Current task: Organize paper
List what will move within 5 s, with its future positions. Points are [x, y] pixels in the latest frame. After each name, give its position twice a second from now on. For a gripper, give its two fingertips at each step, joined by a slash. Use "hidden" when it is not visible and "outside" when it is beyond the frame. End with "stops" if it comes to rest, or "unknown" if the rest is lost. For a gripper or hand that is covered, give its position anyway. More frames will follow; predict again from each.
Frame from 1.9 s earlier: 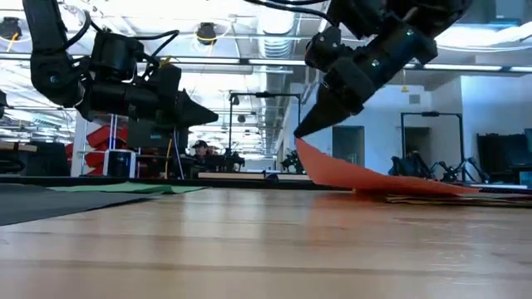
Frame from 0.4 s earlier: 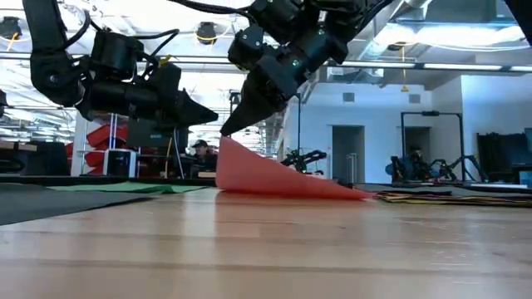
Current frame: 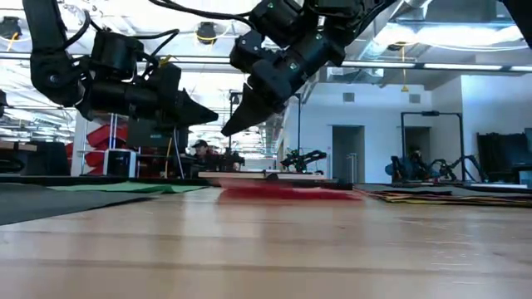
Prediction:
red paper sheet: [287, 190] [287, 193] [287, 194] [288, 194] [268, 194] [263, 194] [264, 194] [264, 194] [274, 194] stops
right gripper: [224, 135]/[224, 131] [258, 161]/[258, 159] [284, 186]/[283, 184] [291, 193]/[290, 191] [275, 194]/[273, 192] [272, 194]/[271, 193] [274, 194]/[272, 193] [274, 194]/[273, 193] [280, 194]/[279, 193] [272, 186]/[271, 184] [314, 176]/[312, 175]

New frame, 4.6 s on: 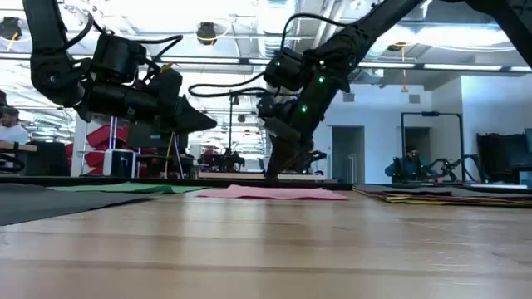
black paper sheet: [449, 192] [449, 192] [449, 192] [449, 192] [449, 192] [448, 191] [440, 181] [432, 170] [409, 153] [361, 126] [241, 130]
left gripper: [216, 125]/[214, 124] [216, 126]/[214, 125] [215, 127]/[214, 126] [215, 128]/[214, 126] [215, 128]/[214, 126] [215, 128]/[214, 126] [216, 128]/[214, 126] [225, 104]/[223, 102] [221, 53]/[219, 51] [178, 14]/[175, 12] [169, 6]/[166, 4]
right gripper: [270, 184]/[269, 182] [325, 174]/[323, 173] [380, 165]/[377, 165] [402, 173]/[398, 171] [402, 192]/[397, 188] [401, 197]/[397, 193] [396, 158]/[394, 156] [395, 127]/[392, 125] [362, 85]/[359, 83] [280, 17]/[278, 15] [162, 6]/[160, 4]

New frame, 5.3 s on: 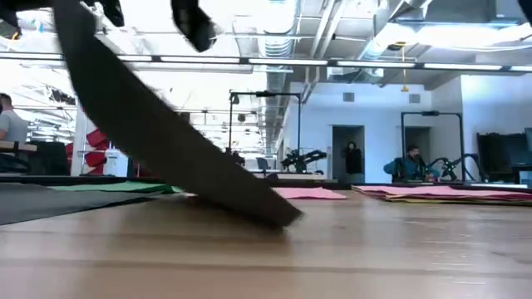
black paper sheet: [158, 141] [140, 167] [122, 193] [108, 213] [108, 213] [107, 213] [101, 210] [96, 205] [98, 204] stops
right gripper: [83, 10]/[81, 7] outside outside outside outside [123, 201]/[119, 198] [129, 218]/[123, 214] [143, 209]/[139, 205] [196, 201]/[191, 197] [248, 192]/[244, 189] [256, 183]/[253, 179]

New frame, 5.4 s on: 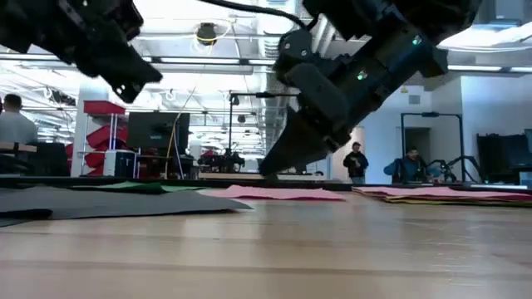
black paper sheet: [100, 203] [100, 203] [103, 204] [95, 206] [78, 209] [62, 212] [56, 213] [47, 214] [36, 212] [29, 207] [29, 205]
left gripper: [161, 78]/[159, 76] [173, 144]/[170, 142] [188, 191]/[189, 188] [190, 195]/[193, 192] [182, 180]/[185, 177] [174, 166]/[178, 163] [144, 215]/[152, 210] [81, 219]/[92, 214] [52, 223]/[65, 217] outside outside
right gripper: [263, 175]/[260, 172] [263, 155]/[261, 151] [270, 160]/[266, 157] [275, 165]/[272, 162] [279, 166]/[275, 161] [282, 166]/[278, 161] [285, 169]/[281, 164] stops

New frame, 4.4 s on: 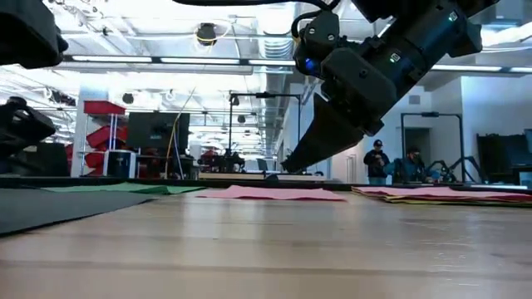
left gripper: outside outside [72, 207]/[84, 203] [18, 221]/[33, 216] outside outside outside outside outside outside outside
right gripper: [288, 172]/[283, 167] [288, 172]/[283, 167] [288, 172]/[283, 167] [288, 172]/[283, 167] [288, 172]/[283, 167] [288, 172]/[283, 167] [288, 171]/[283, 166] [288, 171]/[283, 166] [288, 171]/[283, 166] [306, 138]/[303, 133] [337, 83]/[335, 78]

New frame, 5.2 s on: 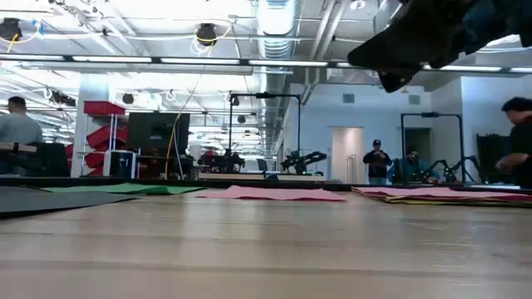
left gripper: outside outside outside [274, 59]/[273, 56] [256, 45]/[255, 42] [227, 56]/[226, 53] [226, 76]/[224, 73] [223, 81]/[221, 77] [223, 87]/[221, 83] [227, 81]/[226, 77] [236, 65]/[234, 62]
right gripper: [350, 61]/[348, 56] [369, 64]/[367, 59] [388, 66]/[387, 62] [407, 69]/[406, 65] [437, 43]/[436, 38] [455, 40]/[454, 36] [459, 24]/[459, 19] [452, 41]/[451, 37] [428, 75]/[427, 71] [422, 86]/[422, 82] [419, 98]/[419, 95]

